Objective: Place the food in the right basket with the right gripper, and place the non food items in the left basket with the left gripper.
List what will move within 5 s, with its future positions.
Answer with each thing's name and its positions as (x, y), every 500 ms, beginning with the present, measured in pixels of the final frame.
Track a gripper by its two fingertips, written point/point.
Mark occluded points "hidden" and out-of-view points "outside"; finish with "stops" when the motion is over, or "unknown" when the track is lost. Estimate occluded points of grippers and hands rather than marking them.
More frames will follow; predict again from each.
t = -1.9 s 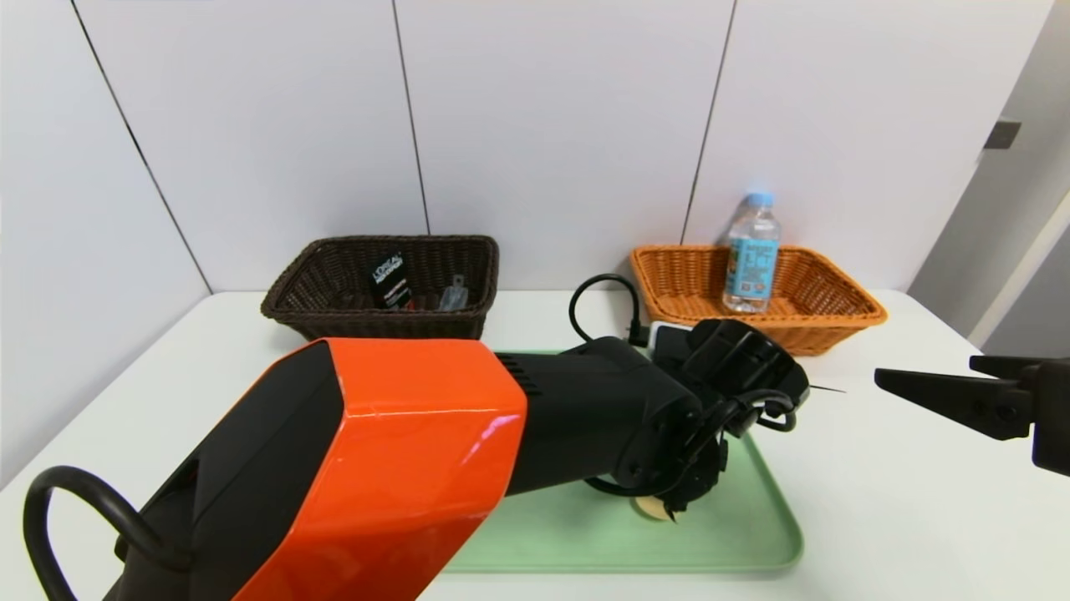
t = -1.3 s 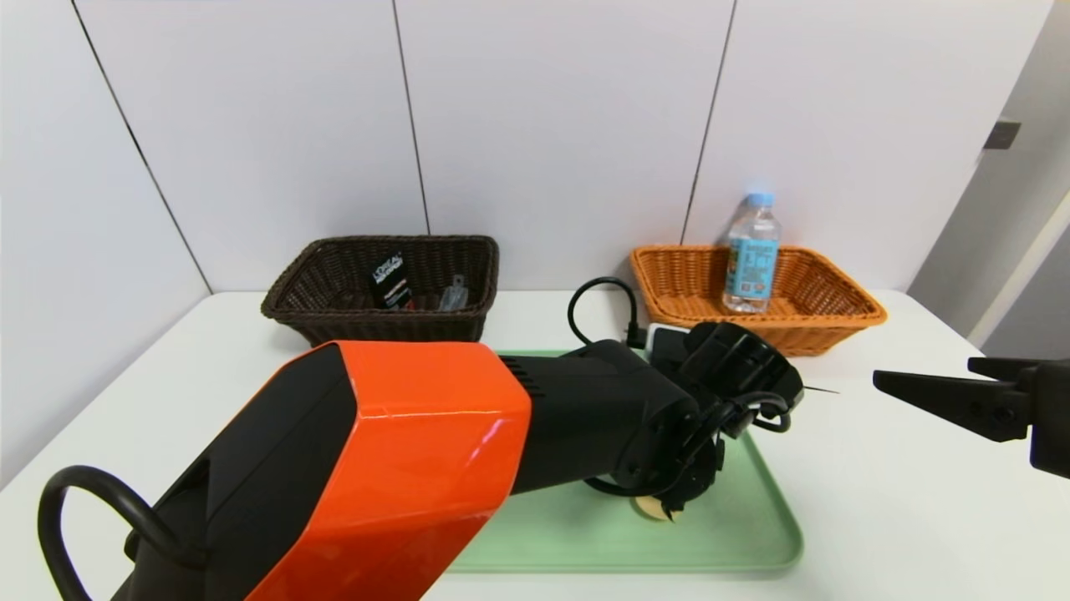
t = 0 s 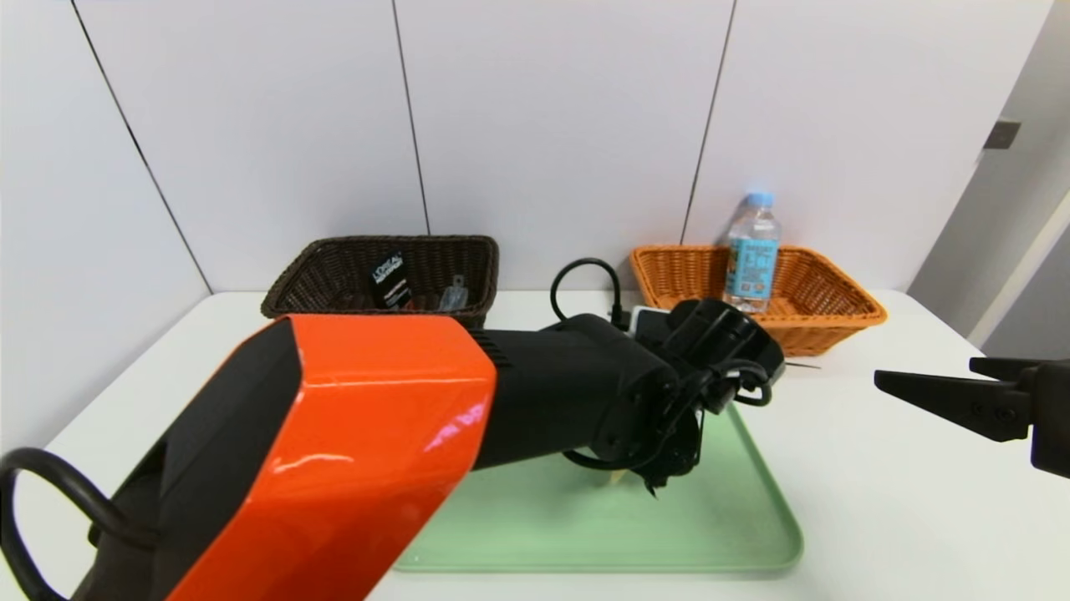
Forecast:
yellow spoon with blue handle: (635, 444) (529, 351) (424, 258) (392, 228) (409, 241) (427, 255) (437, 296) stops
robot's left gripper: (636, 420)/(638, 420) (543, 315)/(546, 315) (443, 237)/(446, 237) (386, 227)/(388, 228) (415, 230)/(417, 231) (440, 257)/(441, 257) (444, 264)/(450, 266) (430, 250)/(465, 264) (400, 214)/(456, 220) (329, 219)/(404, 209) (178, 274)/(278, 261)
robot's right gripper: (884, 381)/(974, 367) (886, 380)/(977, 366) (886, 379)/(977, 366) (890, 381)/(980, 367) (890, 388)/(980, 374) (887, 389)/(978, 374) (886, 388)/(977, 373) (889, 388)/(980, 374) (893, 382)/(984, 368) (927, 362)/(1022, 351) (1058, 387)/outside

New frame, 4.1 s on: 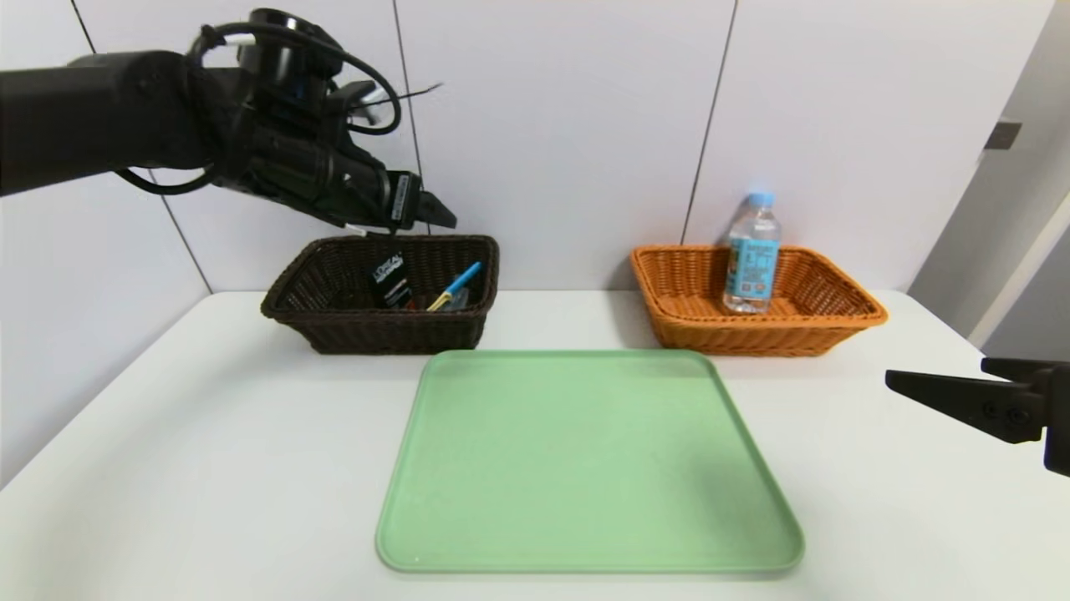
robot's left gripper: (391, 216)/(449, 219) (314, 224)/(392, 213) (150, 287)/(254, 274) outside/(41, 459) outside outside outside outside outside outside outside
robot's right gripper: (895, 381)/(986, 367) (937, 359)/(1033, 348) outside outside outside stops

